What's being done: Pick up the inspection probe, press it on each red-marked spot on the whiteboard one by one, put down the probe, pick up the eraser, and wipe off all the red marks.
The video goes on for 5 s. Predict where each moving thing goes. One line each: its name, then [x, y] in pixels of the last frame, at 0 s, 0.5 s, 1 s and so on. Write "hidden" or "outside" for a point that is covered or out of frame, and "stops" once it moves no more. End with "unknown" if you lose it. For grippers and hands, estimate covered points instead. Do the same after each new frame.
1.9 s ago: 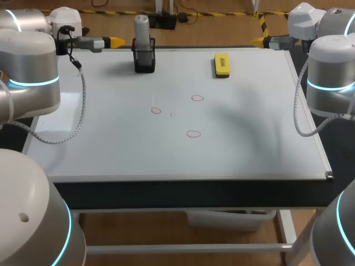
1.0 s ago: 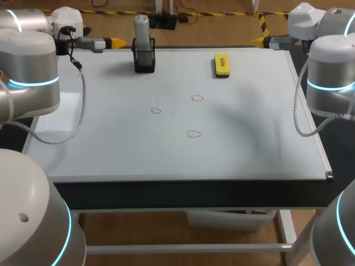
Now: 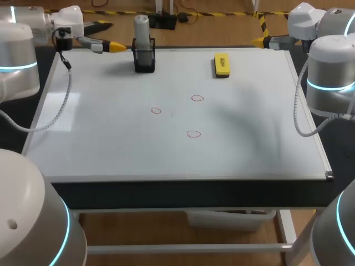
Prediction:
grey inspection probe: [143, 43] [143, 43] [143, 43] [143, 43] [143, 43] [143, 43] [143, 41] [142, 37] [141, 30] [138, 23] [136, 16]
robot's left gripper: [118, 35] [124, 33] [133, 31] [144, 27] [148, 26] [149, 27] [149, 28] [148, 21] [147, 15] [145, 7] [143, 1]

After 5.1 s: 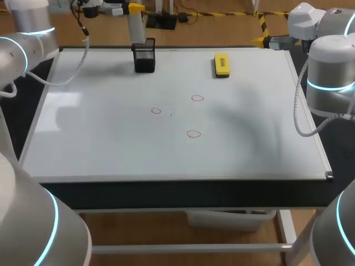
grey inspection probe: [135, 15] [116, 19] [104, 26] [93, 34] [86, 40] [84, 42] stops
robot's left gripper: [140, 0] [122, 4] [103, 14] [94, 23] [91, 25] [90, 29] stops
robot's right gripper: [269, 30] [269, 30] [269, 30] [269, 30] [269, 30] [269, 30] [269, 30] [266, 36] [262, 33] [253, 34] [244, 36]

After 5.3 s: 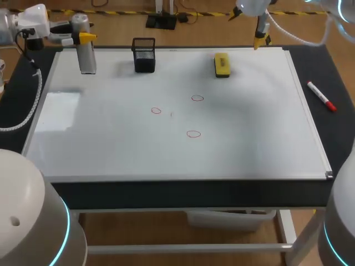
yellow whiteboard eraser: [222, 65] [222, 65] [222, 65] [222, 65] [222, 65] [222, 65] [222, 65] [222, 65] [230, 63] [243, 61] [263, 67]
robot's right gripper: [243, 34] [242, 34] [236, 36] [228, 46] [224, 53] [224, 60] [223, 62] [223, 62] [225, 60] [244, 58] [266, 65]

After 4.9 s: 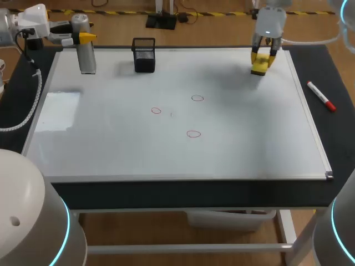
grey inspection probe: [84, 44] [84, 44] [84, 44] [84, 44] [88, 47] [95, 53] [113, 63] [130, 72] [143, 80] [149, 84] [150, 85]
yellow whiteboard eraser: [260, 64] [276, 78] [278, 81] [278, 82] [278, 83] [278, 85] stops
robot's left gripper: [90, 29] [90, 29] [90, 29] [90, 29] [90, 29] [101, 38] [120, 47] [139, 59] [151, 67] [156, 71] [157, 72]
robot's right gripper: [262, 62] [278, 76] [281, 79] stops

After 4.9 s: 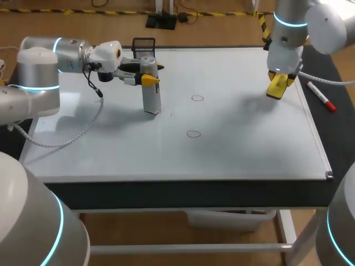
grey inspection probe: [150, 85] [151, 86] [152, 86] [151, 85] [150, 83] [137, 74] [118, 66] [98, 59] [85, 54] [83, 54] [82, 54]
yellow whiteboard eraser: [277, 86] [277, 86] [277, 86] [277, 86] [277, 86] [277, 86] [277, 86] [277, 86] [274, 86] [267, 86] [247, 88]
robot's left gripper: [157, 72] [157, 72] [158, 74] [158, 73] [158, 72] [144, 60] [115, 47] [97, 41] [87, 39] stops
robot's right gripper: [281, 81] [281, 81] [281, 81] [281, 81] [281, 81] [281, 81] [281, 81] [281, 81] [281, 81] [276, 81] [248, 82]

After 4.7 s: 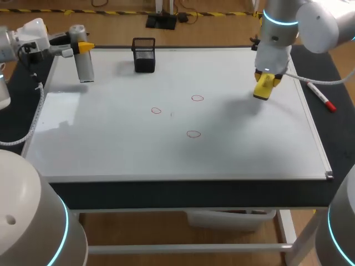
yellow whiteboard eraser: [265, 86] [235, 89] [205, 93] [181, 95] [160, 98] [156, 101] [155, 103] [161, 103] [167, 100] [181, 93] [213, 85]
robot's right gripper: [267, 81] [236, 84] [205, 89] [178, 91] [160, 94] [154, 98] [154, 99] [161, 99] [167, 99] [175, 86] [208, 78]

